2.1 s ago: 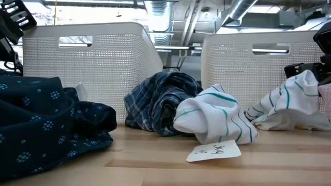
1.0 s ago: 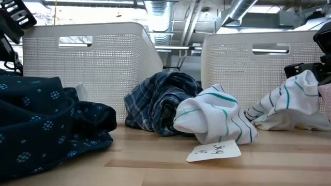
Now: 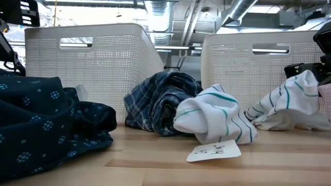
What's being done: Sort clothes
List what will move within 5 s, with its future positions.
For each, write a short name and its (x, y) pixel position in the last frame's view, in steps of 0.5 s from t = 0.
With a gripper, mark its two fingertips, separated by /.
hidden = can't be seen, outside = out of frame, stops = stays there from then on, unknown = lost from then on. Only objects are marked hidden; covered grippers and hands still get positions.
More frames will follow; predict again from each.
left gripper: (24, 75)/(13, 78) (24, 75)/(13, 77) (24, 74)/(13, 76) (24, 74)/(13, 76) (23, 62)/(13, 65) (23, 39)/(13, 42) outside outside outside (63, 67)/(48, 67) (79, 96)/(68, 99)

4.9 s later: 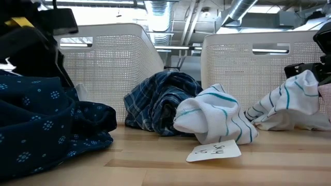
plain white sock: (81, 105) (82, 105) (86, 96) (98, 78) (109, 61) (109, 38) (110, 21) (116, 31) hidden hidden hidden
left gripper: (78, 95)/(66, 98) (83, 101)/(77, 103) (88, 85)/(84, 86) (96, 61)/(92, 63) outside outside outside (124, 5)/(120, 5) (120, 38)/(116, 38) (123, 47)/(111, 47) (123, 28)/(115, 28)

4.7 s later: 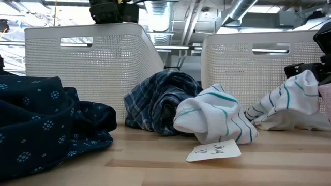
white sock with teal stripes: (287, 98) (287, 98) (284, 87) (282, 77) (279, 66) (280, 90) (281, 113) (282, 124) stops
navy floral-print garment: (46, 125) (46, 125) (46, 125) (46, 125) (46, 125) (46, 125) (46, 125) (46, 125) (47, 125) (53, 126) (61, 99)
left gripper: (126, 47)/(110, 47) (122, 15)/(118, 15) outside outside outside outside outside outside (21, 96)/(6, 97) (28, 93)/(19, 95) outside
right gripper: (287, 78)/(296, 80) (287, 78)/(296, 80) (286, 73)/(294, 75) (284, 69)/(292, 70) (283, 64)/(290, 65) (281, 61)/(289, 65) (278, 59)/(288, 65) (277, 34)/(287, 46) (275, 8)/(281, 22) (266, 4)/(273, 17) outside

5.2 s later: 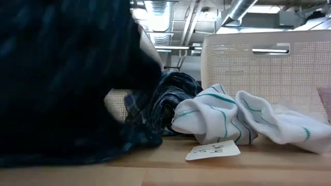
navy floral-print garment: (65, 80) (70, 65) (70, 59) (71, 51) (63, 47) (71, 17) (134, 6) (197, 7) (220, 16) (238, 27) hidden

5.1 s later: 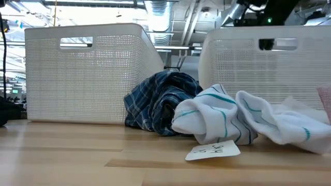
black garment: (6, 112) (6, 112) (6, 112) (6, 112) (6, 112) (6, 112) (6, 112) (6, 112) (8, 113) (15, 115) (22, 117)
right gripper: (251, 62)/(256, 63) (251, 67)/(258, 68) (248, 67)/(259, 69) (242, 61)/(259, 63) (239, 43)/(254, 45) (242, 10)/(253, 16) outside outside (237, 5)/(246, 13) (235, 7)/(244, 16) (232, 8)/(242, 19)

